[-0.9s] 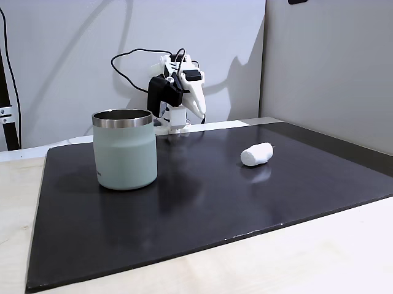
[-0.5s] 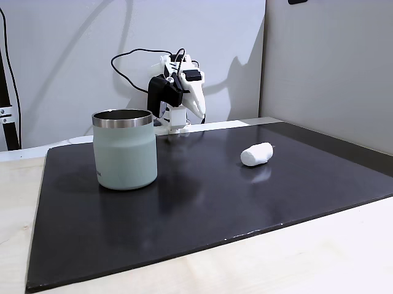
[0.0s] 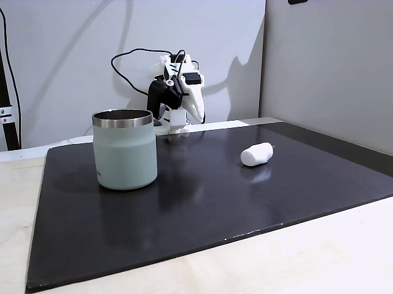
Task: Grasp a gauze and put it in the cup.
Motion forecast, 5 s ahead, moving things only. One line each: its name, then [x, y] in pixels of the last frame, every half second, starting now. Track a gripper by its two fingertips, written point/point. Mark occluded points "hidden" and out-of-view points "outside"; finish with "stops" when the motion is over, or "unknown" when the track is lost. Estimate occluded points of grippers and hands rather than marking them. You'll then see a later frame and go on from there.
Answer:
white gauze roll: [257, 154] [257, 154] [257, 154] [257, 154] [257, 154] [256, 152] [256, 148] [256, 130] [226, 71] [163, 54] [128, 72]
white robot gripper: [201, 122]/[203, 119] [213, 96]/[215, 93] [222, 95]/[229, 91] [237, 114]/[258, 112] [244, 140]/[267, 144] [247, 149]/[267, 156] [249, 147]/[264, 153] [251, 131]/[262, 136] [224, 72]/[232, 72] [163, 57]/[165, 54] [128, 75]/[127, 72]

